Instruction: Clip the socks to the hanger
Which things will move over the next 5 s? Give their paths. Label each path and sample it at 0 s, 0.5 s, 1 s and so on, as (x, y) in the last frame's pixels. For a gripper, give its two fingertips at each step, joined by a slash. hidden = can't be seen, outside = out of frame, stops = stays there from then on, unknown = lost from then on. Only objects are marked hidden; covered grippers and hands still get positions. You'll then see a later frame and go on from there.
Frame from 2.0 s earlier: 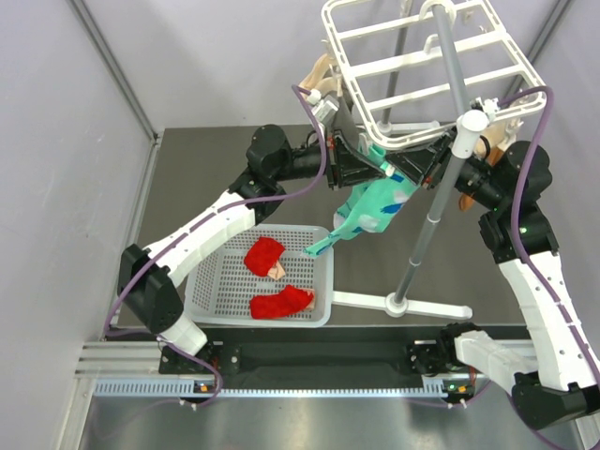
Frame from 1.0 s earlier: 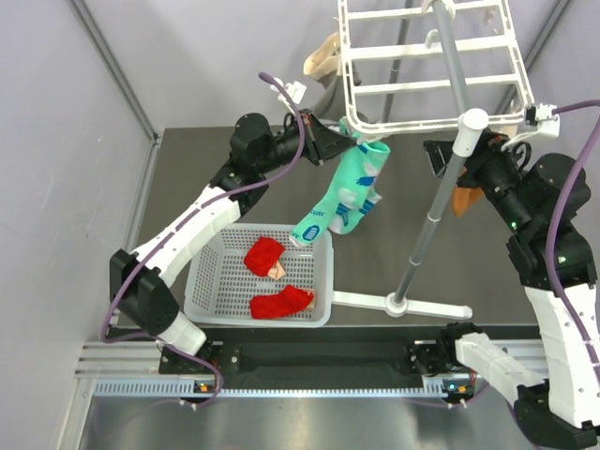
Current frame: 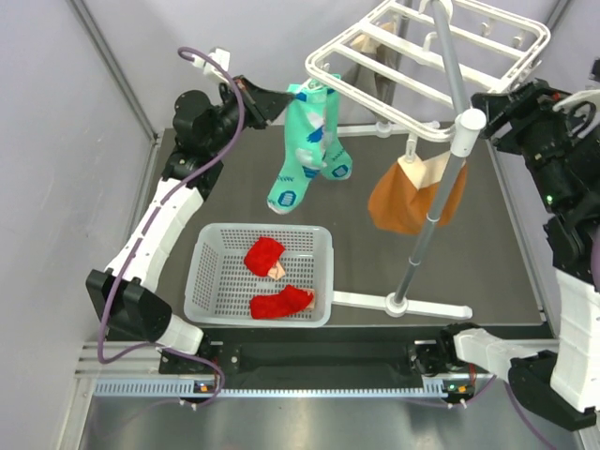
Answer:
white clip hanger: (428, 58) (456, 57) (461, 49) (437, 56) (448, 54) (461, 54) (446, 55) (439, 55) (438, 58) (449, 55) (450, 56)
green patterned sock: (299, 148) (327, 148) (359, 154) (307, 141) (331, 159) (334, 147) (327, 149) (326, 124) (341, 97) (347, 111) (325, 123)
green patterned sock: (331, 133) (332, 130) (372, 129) (305, 109) (340, 138) (336, 126) (332, 123) (341, 108) (365, 98) (374, 109) (344, 109)
orange sock with cream cuff: (396, 195) (408, 193) (411, 195) (385, 193) (397, 195) (403, 182) (382, 171) (344, 157) (322, 153) (346, 175) (356, 183)
orange sock with cream cuff: (439, 191) (445, 191) (437, 197) (411, 190) (429, 195) (435, 186) (410, 176) (367, 164) (335, 160) (363, 182) (383, 187)
grey sock with beige cuff: (364, 71) (393, 68) (401, 56) (377, 64) (381, 69) (397, 64) (381, 66) (404, 75) (435, 87) (445, 69) (415, 69)
grey sock with beige cuff: (384, 64) (412, 64) (416, 56) (398, 62) (400, 65) (416, 66) (400, 59) (424, 68) (459, 83) (466, 68) (436, 62)
robot's left gripper: (291, 95)/(291, 95) (268, 87)/(274, 82) (307, 136)/(318, 146) (356, 165)/(367, 172) (394, 172)/(404, 182) (401, 170)/(401, 170) (368, 155)/(368, 155) (316, 127)/(318, 127) (295, 93)/(302, 92) (279, 95)/(291, 92) (369, 146)/(377, 155)
robot's right gripper: (478, 94)/(506, 101) (447, 114)/(475, 119) (427, 124)/(435, 125) (412, 125)/(432, 128) (421, 124)/(444, 126) (425, 129)/(460, 134) (463, 122)/(504, 132) (485, 117)/(523, 126) (445, 128)/(480, 127) (431, 129)/(463, 126) (428, 125)/(456, 124)

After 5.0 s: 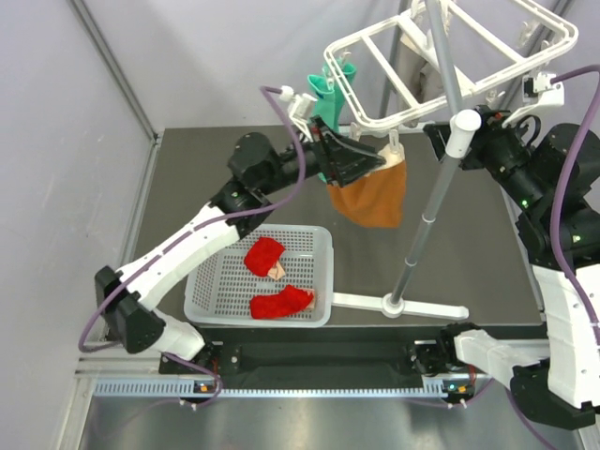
white clip hanger: (450, 56) (453, 54) (452, 53) (450, 55) (453, 55) (454, 54) (445, 54) (435, 55) (434, 56) (438, 54) (448, 53)
green patterned sock: (323, 124) (331, 139) (328, 144) (328, 144) (335, 132) (340, 107) (345, 99) (349, 108) (353, 112) (349, 97) (338, 99)
green patterned sock: (341, 109) (349, 119) (343, 136) (339, 135) (350, 115) (358, 98) (368, 90) (375, 92) (384, 104) (375, 98) (363, 96)
orange sock with cream cuff: (356, 184) (383, 180) (402, 190) (393, 190) (376, 175) (361, 167) (338, 154) (299, 137) (307, 139) (337, 163) (349, 167)
orange sock with cream cuff: (384, 188) (410, 183) (434, 188) (425, 188) (401, 178) (383, 170) (359, 156) (309, 139) (316, 139) (353, 170) (363, 172)
grey sock with beige cuff: (412, 69) (397, 69) (386, 68) (392, 72) (410, 79) (430, 85) (445, 85) (448, 76) (445, 84) (453, 76) (435, 79)
grey sock with beige cuff: (433, 62) (419, 56) (409, 53) (414, 59) (435, 67) (458, 75) (472, 77) (478, 78) (478, 84) (473, 72) (463, 73)
robot's left gripper: (375, 149)/(383, 158) (402, 159)/(415, 165) (334, 122)/(349, 121) (320, 141)/(333, 147) (344, 176)/(357, 187) (362, 177)/(384, 186) (346, 159)/(346, 159) (296, 128)/(296, 128) (295, 125)/(305, 125) (290, 120)/(307, 120) (357, 127)/(367, 132)
robot's right gripper: (428, 125)/(457, 125) (439, 127)/(473, 128) (448, 127)/(484, 130) (429, 138)/(454, 136) (395, 140)/(405, 139) (396, 139)/(406, 138) (394, 145)/(416, 144) (428, 139)/(459, 139) (421, 127)/(444, 127) (420, 115)/(431, 115) (420, 111)/(427, 111)

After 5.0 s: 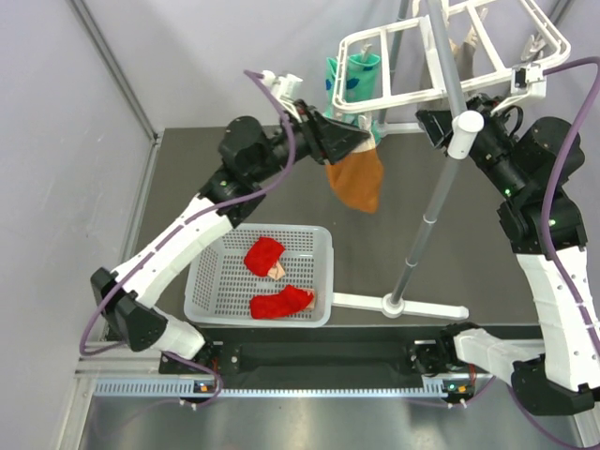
white clip hanger: (448, 53) (442, 50) (436, 47) (432, 47) (434, 45) (437, 45) (444, 45) (448, 48) (442, 46) (435, 45) (433, 44)
green patterned sock: (337, 99) (340, 93) (345, 87) (356, 104) (354, 94) (339, 93) (327, 102) (329, 105) (328, 99) (347, 88) (349, 91)
green patterned sock: (363, 96) (365, 87) (366, 78) (381, 96) (374, 84) (361, 84) (357, 88) (354, 92) (357, 90) (374, 88) (377, 90)
orange sock with cream cuff: (349, 167) (345, 158) (338, 147) (322, 141) (340, 147) (334, 152) (346, 160) (349, 163) (334, 157) (343, 146) (332, 143)
orange sock with cream cuff: (363, 172) (359, 163) (352, 151) (330, 144) (350, 152) (345, 159) (359, 166) (370, 167) (347, 163) (352, 152) (340, 147)
grey sock with beige cuff: (435, 79) (441, 75) (448, 72) (452, 77) (449, 69) (445, 69) (433, 61) (422, 68) (427, 77) (452, 64) (449, 66)
grey sock with beige cuff: (463, 73) (466, 71) (468, 70) (479, 79) (475, 69) (465, 65) (458, 57) (450, 62) (456, 66) (480, 66) (477, 69)
robot's left gripper: (358, 128)/(368, 132) (386, 129)/(397, 131) (371, 116)/(385, 118) (371, 109)/(388, 116) (399, 111)/(417, 128) (408, 117)/(429, 130) (429, 103)/(453, 118) (425, 110)/(450, 125) (382, 103)/(409, 116) (359, 101)/(386, 111) (353, 102)/(379, 111)
robot's right gripper: (420, 111)/(427, 111) (418, 110)/(427, 111) (433, 121)/(453, 120) (431, 112)/(452, 112) (423, 101)/(443, 102) (419, 94)/(438, 96) (422, 94)/(441, 96) (458, 105)/(482, 108) (446, 118)/(480, 121) (421, 105)/(455, 107) (412, 103)/(440, 103)

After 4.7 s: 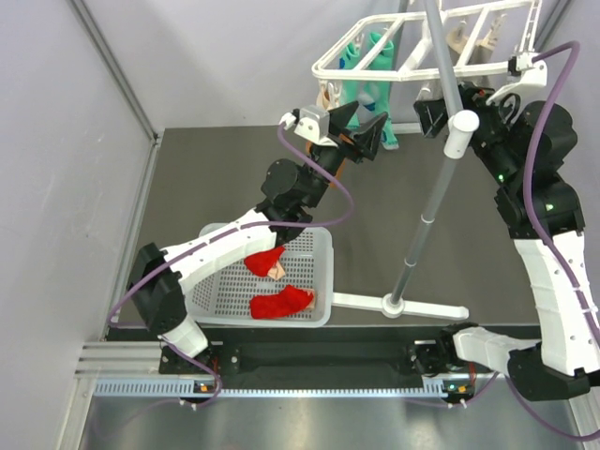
green patterned sock: (349, 90) (349, 92) (351, 95) (357, 93) stops
orange sock with cream cuff: (326, 141) (336, 145) (337, 148) (325, 144) stops
orange sock with cream cuff: (334, 144) (344, 149) (346, 152) (334, 148) stops
robot's left gripper: (357, 102)/(384, 112) (351, 104)/(377, 113) (357, 108)/(382, 119) (386, 108)/(407, 124) (395, 110)/(416, 131) (396, 111)/(417, 135) (404, 101)/(421, 119) (415, 108)/(418, 111) (416, 109)/(419, 113) (415, 111)/(419, 115) (406, 111)/(420, 128)
robot's right gripper: (418, 102)/(449, 104) (409, 99)/(434, 98) (415, 81)/(424, 81) (408, 87)/(414, 87) (408, 92)/(414, 92) (409, 94)/(414, 95) (408, 96)/(413, 97) (409, 96)/(414, 96) (410, 93)/(423, 94) (418, 92)/(425, 93) (419, 92)/(423, 93)

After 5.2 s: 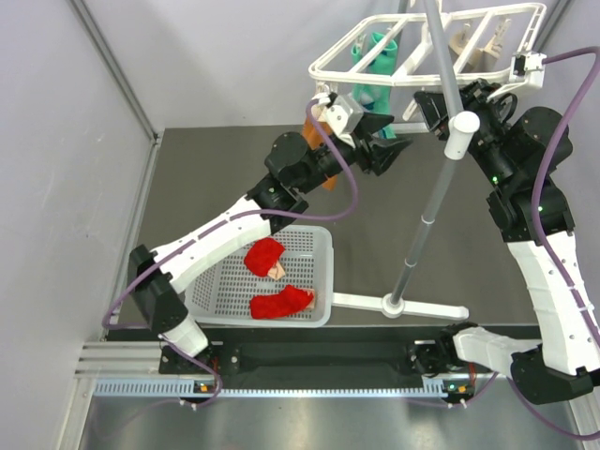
grey sock with beige cuff: (456, 67) (456, 67) (456, 69) (456, 68) (456, 66) (455, 61) (455, 57) stops
grey sock with beige cuff: (482, 73) (482, 73) (482, 75) (482, 73) (480, 72) (481, 67) (482, 63) stops
folded red sock: (265, 258) (265, 258) (265, 258) (265, 258) (265, 258) (265, 258) (265, 258) (266, 258) (269, 260) (275, 262) (281, 265)
robot's left gripper: (393, 118)/(410, 137) (405, 101)/(420, 118) (419, 107)/(423, 111) (418, 108)/(422, 112) (386, 121)/(408, 141) (289, 184)/(311, 191) (242, 257)/(264, 251) (238, 269)/(255, 258) (253, 259)/(253, 259) (268, 223)/(268, 223) (262, 254)/(277, 251)
robot's right gripper: (419, 93)/(423, 93) (418, 94)/(423, 94) (418, 93)/(427, 94) (415, 94)/(420, 95) (418, 94)/(422, 95) (416, 100)/(420, 101) (414, 101)/(419, 102) stops

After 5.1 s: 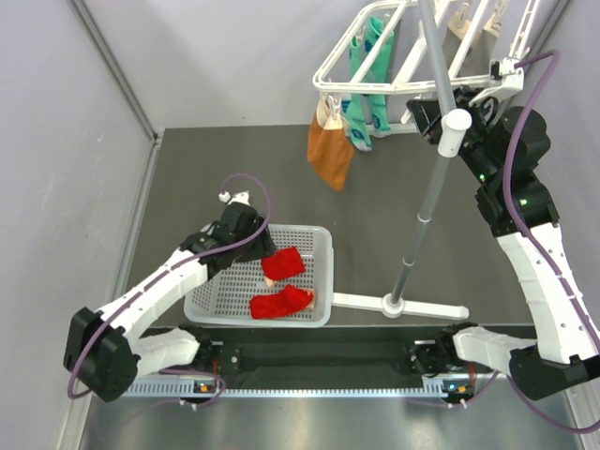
folded red sock: (282, 265) (282, 265) (283, 263) (284, 259) (286, 248) (289, 270) stops
robot's left gripper: (256, 253)/(273, 249) (250, 267)/(265, 259) (260, 265)/(267, 261) (270, 265)/(270, 265) (281, 234)/(281, 234) (264, 255)/(284, 256) (250, 269)/(267, 259) (254, 281)/(261, 253) (251, 263)/(256, 239) (246, 264)/(257, 242) (256, 280)/(266, 259)

